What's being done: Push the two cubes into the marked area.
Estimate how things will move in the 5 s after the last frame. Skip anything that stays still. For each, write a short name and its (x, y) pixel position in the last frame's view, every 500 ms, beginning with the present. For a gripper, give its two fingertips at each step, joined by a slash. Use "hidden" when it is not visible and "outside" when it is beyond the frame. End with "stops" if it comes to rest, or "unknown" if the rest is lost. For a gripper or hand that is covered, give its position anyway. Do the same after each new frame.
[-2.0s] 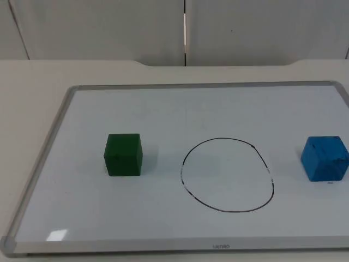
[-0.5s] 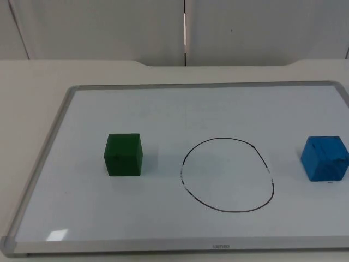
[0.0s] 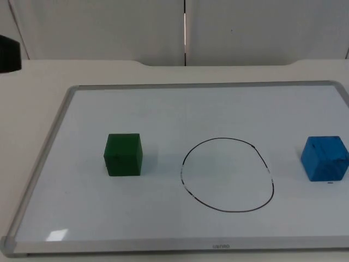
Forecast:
green cube: (124, 154) (124, 154) (124, 154) (124, 154) (124, 154) (125, 155) (128, 155) (132, 155) (141, 156) (152, 158) (154, 159)
robot's left gripper: (13, 53)/(13, 53) (52, 83)/(52, 83) (95, 113)/(95, 113) (97, 127)/(97, 127) (85, 136)/(85, 136) (99, 150)/(99, 150) (108, 163)/(108, 163) (114, 163)/(114, 163) (123, 159)/(123, 159) (133, 160)/(133, 160) (136, 160)/(136, 160)

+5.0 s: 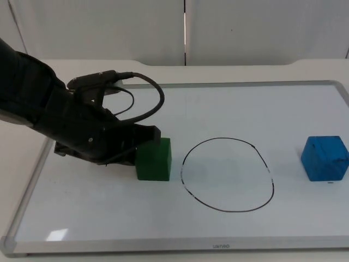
green cube: (154, 159) (162, 161) (170, 163) (178, 165) (184, 166) (195, 169) (204, 170) (213, 170) stops
robot's left gripper: (136, 160)/(136, 160) (148, 164)/(148, 164) (155, 166)/(155, 166) (162, 167)/(162, 167) (165, 168)/(165, 168) (175, 174)/(175, 174) (183, 177)/(183, 177) (191, 175)/(191, 175) (166, 100)/(166, 100) outside outside

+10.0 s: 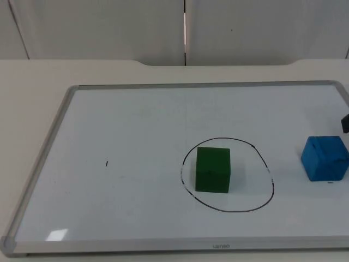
blue cube: (326, 158) (326, 158) (326, 158) (326, 158) (324, 158) (318, 158) (311, 158) (310, 158) (298, 159) (292, 160) (285, 163)
robot's right gripper: outside outside outside outside outside (343, 157)/(343, 157) (338, 148)/(338, 148) (337, 146)/(337, 146) (324, 145)/(324, 145) (318, 145)/(318, 145) (314, 151)/(314, 151)

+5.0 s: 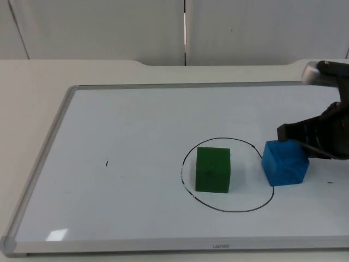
blue cube: (285, 163) (278, 164) (272, 166) (264, 168) (261, 169) (257, 169) (252, 170) stops
robot's right gripper: (314, 151)/(314, 151) (305, 158)/(305, 158) (303, 159)/(303, 159) (292, 159)/(292, 159) (290, 162)/(290, 162) (282, 165)/(282, 165) (281, 166)/(281, 166) (321, 60)/(321, 60) outside outside outside

